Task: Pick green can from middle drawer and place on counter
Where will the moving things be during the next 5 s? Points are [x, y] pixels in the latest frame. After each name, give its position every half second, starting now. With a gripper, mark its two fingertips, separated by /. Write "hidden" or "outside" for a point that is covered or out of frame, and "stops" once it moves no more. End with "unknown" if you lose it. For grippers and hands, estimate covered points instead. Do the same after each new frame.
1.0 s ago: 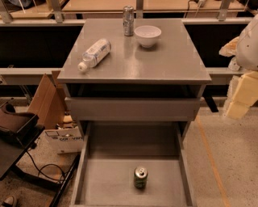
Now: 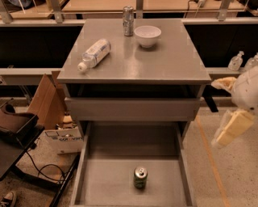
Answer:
green can: [140, 177] [140, 177] [140, 177] [140, 177] [140, 177] [140, 177] [140, 177] [140, 177] [140, 177] [138, 178] [134, 174]
robot gripper: [212, 84]/[214, 146] [204, 105]/[199, 161] [201, 109]/[193, 167] [191, 122]/[184, 177] [179, 134]/[173, 186] [167, 145]/[163, 192] [159, 149]/[156, 195] [152, 154]/[150, 197] [140, 163]/[137, 192] [135, 165]/[132, 186] [131, 162]/[128, 181]

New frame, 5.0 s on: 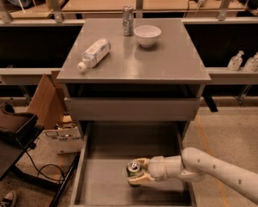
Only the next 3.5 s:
green can: [134, 174] [136, 137] [138, 100] [138, 72] [138, 63] [139, 58] stops
robot gripper: [131, 162]/[128, 181] [131, 125]/[128, 142] [132, 87]/[127, 103] [132, 59]/[127, 73] [131, 51]/[126, 62] [132, 47]/[128, 56] [133, 48]/[130, 57] [133, 48]/[130, 57]

